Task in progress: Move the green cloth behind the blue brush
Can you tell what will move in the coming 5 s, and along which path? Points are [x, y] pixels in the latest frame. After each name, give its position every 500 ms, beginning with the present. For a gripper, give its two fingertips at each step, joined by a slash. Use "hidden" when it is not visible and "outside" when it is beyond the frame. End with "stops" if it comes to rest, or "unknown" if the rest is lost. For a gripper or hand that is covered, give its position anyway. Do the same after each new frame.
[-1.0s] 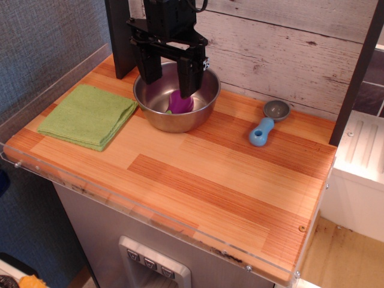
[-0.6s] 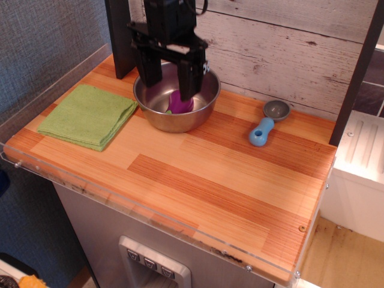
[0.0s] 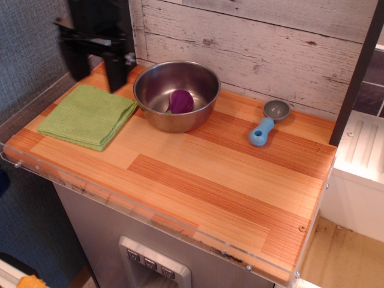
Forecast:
green cloth: [88, 116] [88, 116] [88, 116] [89, 117] [90, 118] [116, 150] [184, 160] [221, 190] [258, 219] stops
steel bowl: [177, 96] [177, 96] [177, 96] [177, 96] [177, 96] [178, 96] [181, 94] [184, 92] stops
purple toy eggplant: [180, 103] [180, 103] [180, 103] [180, 103] [180, 103] [180, 103] hidden hidden [192, 100] [189, 99] [188, 100]
blue-handled gray scoop: [269, 122] [269, 122] [269, 122] [269, 122] [269, 122] [269, 122] [269, 122] [279, 122] [289, 122] stops
black robot gripper: [80, 79]/[116, 91] [66, 96]/[100, 108] [67, 106]/[98, 119] [65, 117]/[94, 131] [67, 118]/[95, 133] [91, 147]/[120, 162] [161, 158]/[194, 175] [192, 181]/[232, 203] [223, 205]/[270, 232] [202, 158]/[245, 182] [178, 109]/[212, 132]

